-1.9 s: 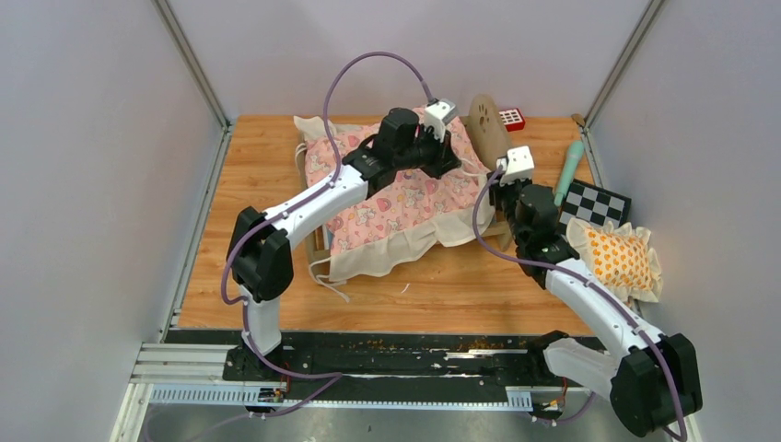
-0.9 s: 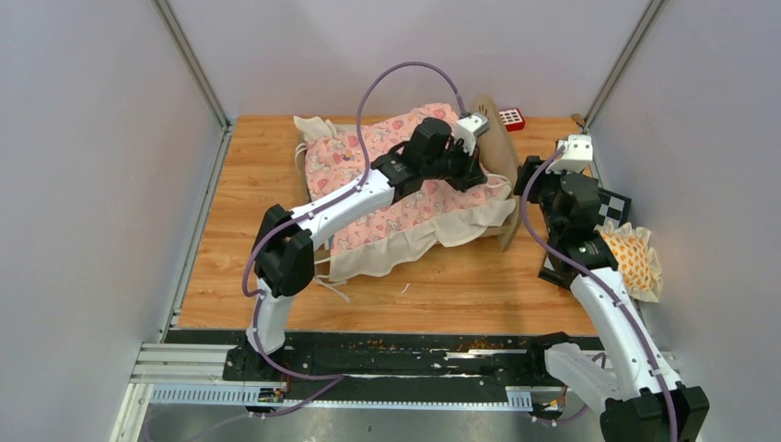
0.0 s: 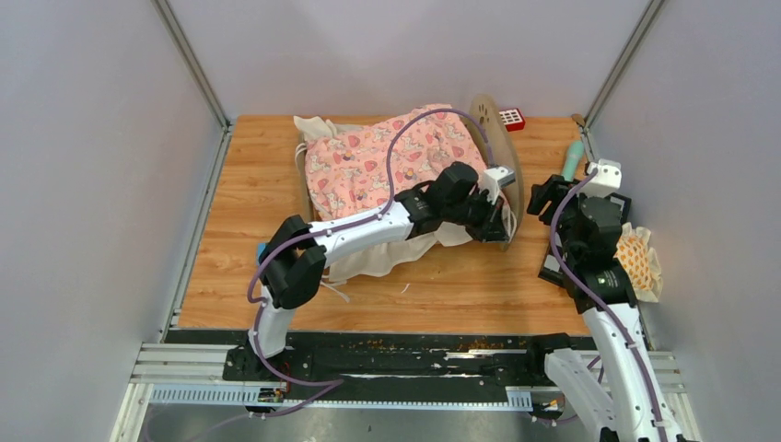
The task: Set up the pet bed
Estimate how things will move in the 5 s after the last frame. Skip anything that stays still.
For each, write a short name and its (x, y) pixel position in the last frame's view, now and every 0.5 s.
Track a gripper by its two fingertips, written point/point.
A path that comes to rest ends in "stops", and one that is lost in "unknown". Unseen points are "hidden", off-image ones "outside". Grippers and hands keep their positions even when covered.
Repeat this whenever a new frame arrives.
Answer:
pink patterned mattress with cream ruffle and ties: (403, 188) (403, 188) (403, 188) (403, 188) (403, 188) (403, 188) (403, 188) (403, 188) (391, 186) (380, 179) (370, 172)
wooden pet bed frame: (410, 188) (410, 188) (410, 188) (410, 188) (410, 188) (410, 188) (410, 188) (410, 188) (398, 187) (385, 182) (372, 177)
robot's left gripper: (508, 237)/(508, 237) (514, 245)/(515, 245) (490, 257)/(498, 263) (469, 245)/(478, 252) (416, 253)/(430, 260) (368, 237)/(389, 244) (281, 234)/(310, 230) (287, 248)/(316, 244) (291, 240)/(296, 238) (270, 221)/(279, 218) (239, 206)/(264, 194)
robot's right gripper: (535, 186)/(559, 191) (538, 191)/(562, 197) (586, 179)/(619, 191) (680, 244)/(679, 229) (684, 242)/(676, 231) (666, 230)/(659, 220) (653, 223)/(649, 215) (685, 234)/(676, 223) (694, 237)/(685, 226) (570, 204)/(586, 211) (521, 221)/(542, 229)

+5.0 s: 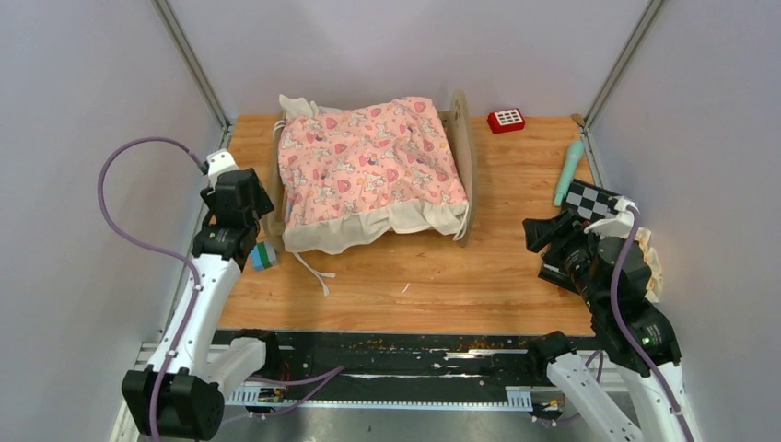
robot's left gripper: (232, 208)/(257, 196) (371, 220)/(394, 230) (441, 235)/(463, 247) (452, 229)/(469, 237) (464, 233)/(466, 234) (464, 227)/(467, 229) (453, 227)/(462, 233) (442, 243)/(463, 258) (447, 233)/(467, 244) (461, 231)/(462, 232) (460, 226)/(460, 226)
robot's right gripper: (524, 221)/(545, 229) (519, 233)/(539, 241) (526, 236)/(547, 245) (529, 239)/(550, 249) stops

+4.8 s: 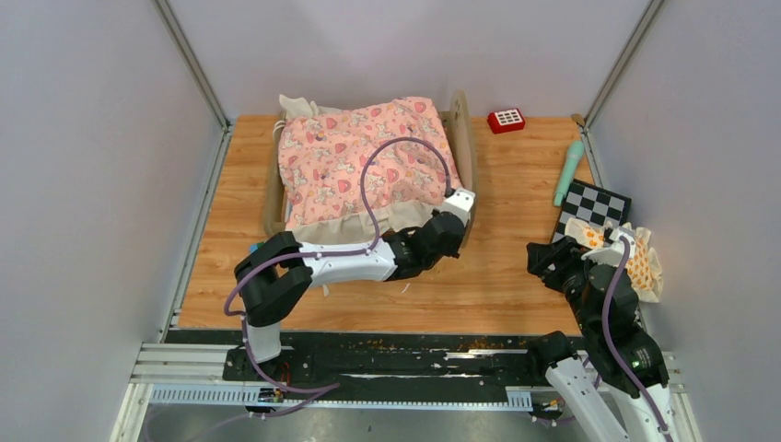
robot's left gripper: (458, 232)/(458, 232) (458, 208)/(458, 208) (455, 218)/(455, 218) (447, 223)/(447, 223) (439, 217)/(439, 217) (430, 211)/(430, 211) (431, 226)/(436, 232) (441, 239)/(447, 248) (399, 212)/(416, 226) (384, 196)/(404, 209) (381, 196)/(401, 209)
robot's right gripper: (529, 245)/(551, 254) (529, 245)/(551, 254) (528, 246)/(550, 255) (526, 247)/(548, 256) (526, 247)/(548, 256) (525, 247)/(548, 256) (522, 248)/(544, 256) (520, 246)/(542, 254) (481, 248)/(502, 257) (462, 233)/(477, 241) (462, 231)/(463, 232)

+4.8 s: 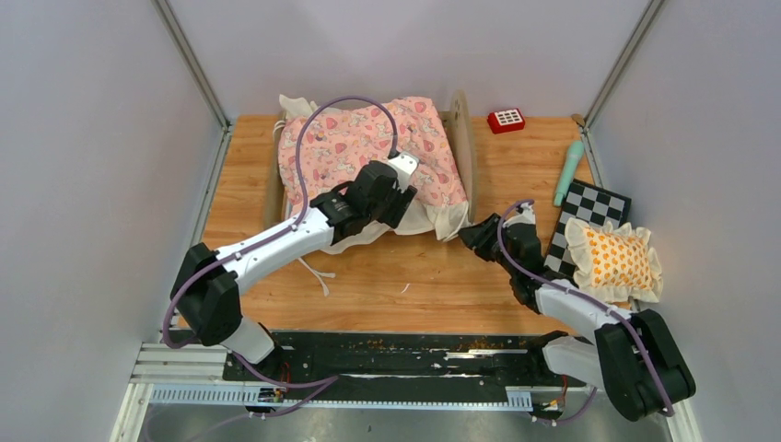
pink patterned mattress with cream ruffle and ties: (370, 172) (370, 172) (370, 172) (370, 172) (369, 173) (369, 174) (366, 184) (362, 195) stops
wooden pet bed frame: (372, 177) (372, 177) (372, 177) (372, 177) (372, 177) (372, 177) (368, 186) (363, 198) stops
robot's left gripper: (381, 197)/(401, 210) (380, 196)/(399, 208) (378, 196)/(397, 208) (373, 195)/(395, 209) (378, 241)/(401, 258) (388, 253)/(413, 268) (412, 273)/(435, 291) (414, 267)/(440, 284) (429, 263)/(453, 283) (443, 257)/(463, 279) (460, 267)/(462, 269)
robot's right gripper: (459, 230)/(466, 234) (483, 234)/(483, 235) (507, 264)/(507, 265) (473, 269)/(491, 273) (466, 197)/(488, 196) (470, 164)/(473, 164) (459, 190)/(464, 190) (464, 193)/(469, 193) (459, 187)/(465, 187) stops

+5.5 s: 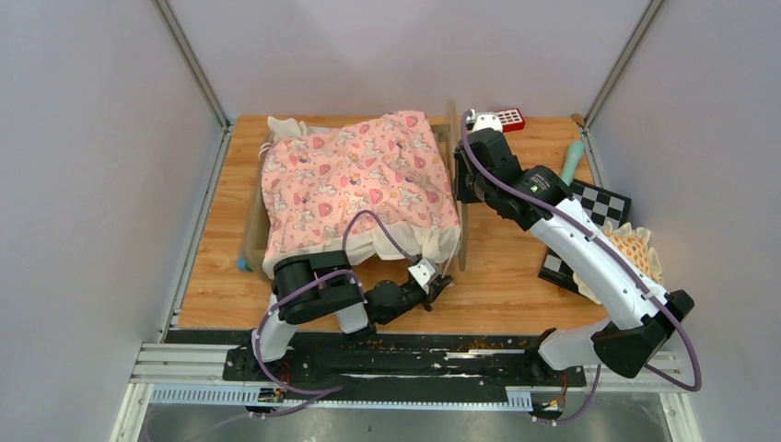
robot's left gripper: (453, 278)/(453, 278) (444, 283)/(449, 291) (425, 273)/(442, 292) (414, 260)/(430, 272) (433, 255)/(449, 267) (444, 255)/(460, 267) (461, 252)/(461, 252) (451, 267)/(451, 267) (443, 269)/(451, 277) (428, 249)/(448, 260) (433, 247)/(453, 259)

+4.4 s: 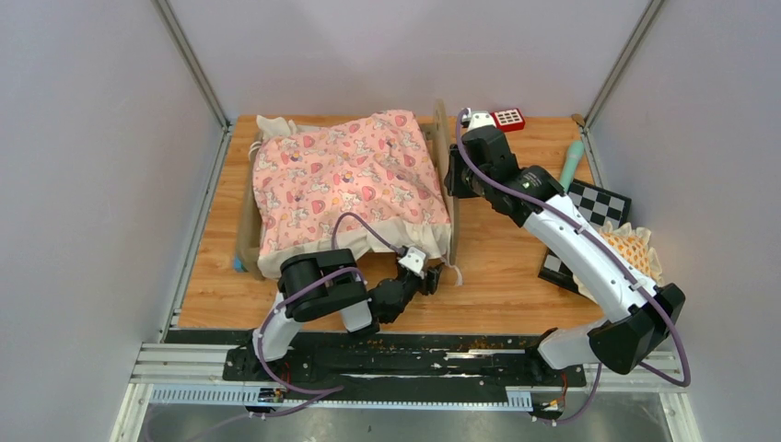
robot's left gripper: (427, 252)/(445, 262) (431, 247)/(451, 259) (447, 244)/(452, 247) (451, 259)/(451, 259) (445, 274)/(445, 274) (452, 275)/(452, 275) (446, 275)/(446, 275) (442, 276)/(442, 276) (449, 287)/(454, 290) (443, 291)/(457, 299) (446, 326)/(460, 337)
robot's right gripper: (446, 181)/(453, 181) (444, 179)/(451, 179) (444, 179)/(452, 178) (446, 179)/(454, 179) (450, 180)/(456, 179) (441, 165)/(446, 165) (446, 168)/(467, 166) (472, 229)/(488, 230) (471, 256)/(488, 258) (470, 262)/(486, 264) (466, 264)/(482, 265)

